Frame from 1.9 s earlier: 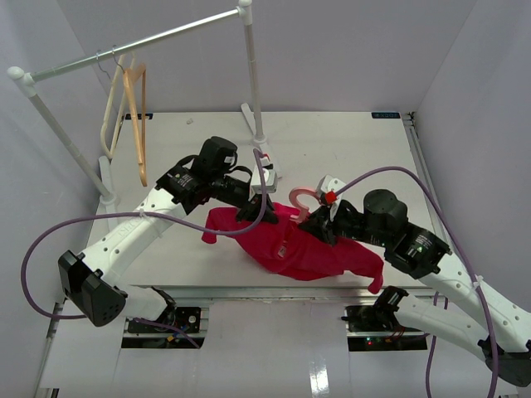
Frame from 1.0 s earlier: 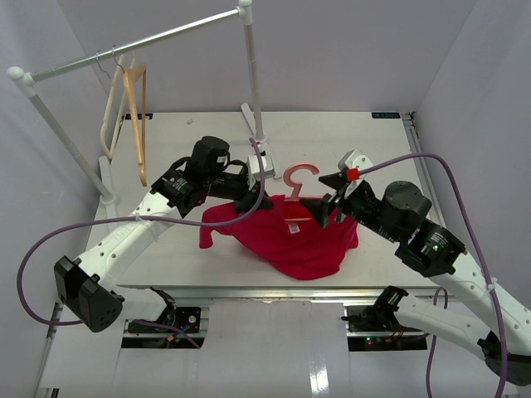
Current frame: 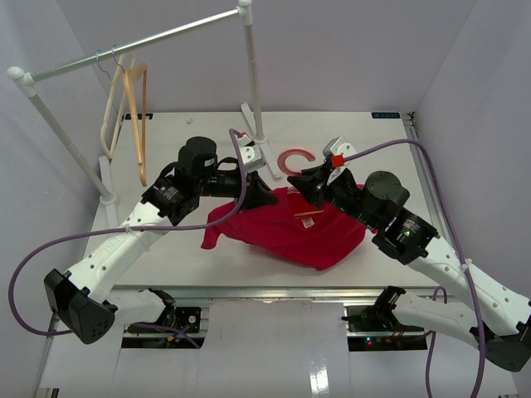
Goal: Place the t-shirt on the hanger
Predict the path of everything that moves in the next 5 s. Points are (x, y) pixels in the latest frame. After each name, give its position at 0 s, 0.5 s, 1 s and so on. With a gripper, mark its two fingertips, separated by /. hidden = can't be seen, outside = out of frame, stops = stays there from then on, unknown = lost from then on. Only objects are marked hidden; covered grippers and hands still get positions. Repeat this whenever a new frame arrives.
red t-shirt: (288, 225) (294, 226) (296, 227) (308, 235) (318, 235) (320, 219) (320, 216) (318, 220) (316, 224) (311, 231) (307, 237)
pink plastic hanger: (295, 194) (301, 198) (303, 201) (309, 209) (317, 207) (328, 187) (331, 186) (331, 194) (330, 203) (316, 206) (299, 208)
robot's left gripper: (277, 198)/(278, 200) (278, 190)/(279, 193) (276, 191)/(277, 193) (271, 183)/(274, 189) (249, 162)/(256, 169) (233, 167)/(244, 175) (229, 159)/(241, 171) (239, 171)/(239, 171) (218, 158)/(218, 158) (228, 158)/(240, 171) (247, 167)/(251, 187)
robot's right gripper: (290, 175)/(293, 172) (298, 182)/(301, 178) (297, 185)/(300, 182) (298, 189)/(300, 186) (304, 192)/(305, 190) (326, 159)/(327, 157) (326, 179)/(328, 177) (329, 187)/(330, 185) (329, 191)/(330, 189) (314, 194)/(315, 193) (288, 196)/(289, 194)

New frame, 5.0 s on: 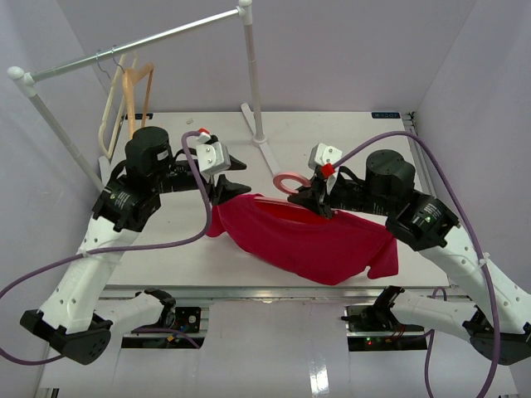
red t-shirt: (307, 237) (300, 235) (297, 238) (294, 237) (291, 236) (276, 223) (248, 207) (215, 155) (215, 132) (215, 113) (216, 112)
pink plastic hanger: (299, 208) (295, 202) (294, 205) (291, 204) (287, 203) (267, 188) (230, 166) (198, 95) (198, 70) (195, 57) (200, 60)
robot's left gripper: (247, 167)/(251, 187) (254, 188)/(255, 208) (251, 192)/(252, 211) (258, 214)/(258, 214) (252, 214)/(252, 215) (250, 204)/(251, 204) (216, 199)/(217, 200) (197, 138)/(198, 138) (213, 104)/(213, 104) (207, 88)/(208, 88) (210, 92)/(210, 91)
robot's right gripper: (288, 196)/(289, 194) (282, 192)/(282, 190) (283, 197)/(283, 195) (282, 199)/(282, 197) (281, 196)/(282, 187) (291, 182)/(308, 156) (350, 168)/(380, 147) (350, 161)/(381, 145) (363, 172)/(394, 155) (368, 180)/(398, 163) (367, 183)/(397, 165)

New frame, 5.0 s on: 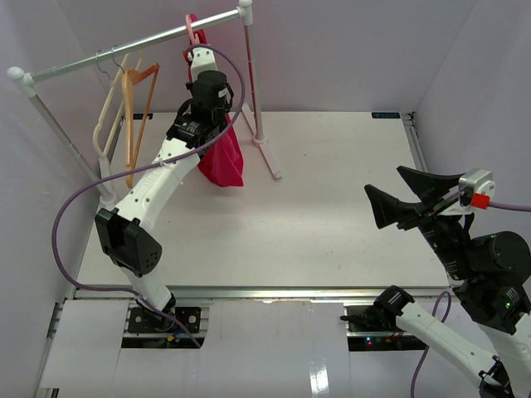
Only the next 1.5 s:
robot's left gripper: (210, 92)/(210, 91) (204, 97)/(225, 93) (180, 88)/(215, 88) (248, 172)/(270, 181)
robot's right gripper: (366, 183)/(397, 165) (365, 184)/(395, 166) (342, 181)/(371, 166) (324, 198)/(350, 190)

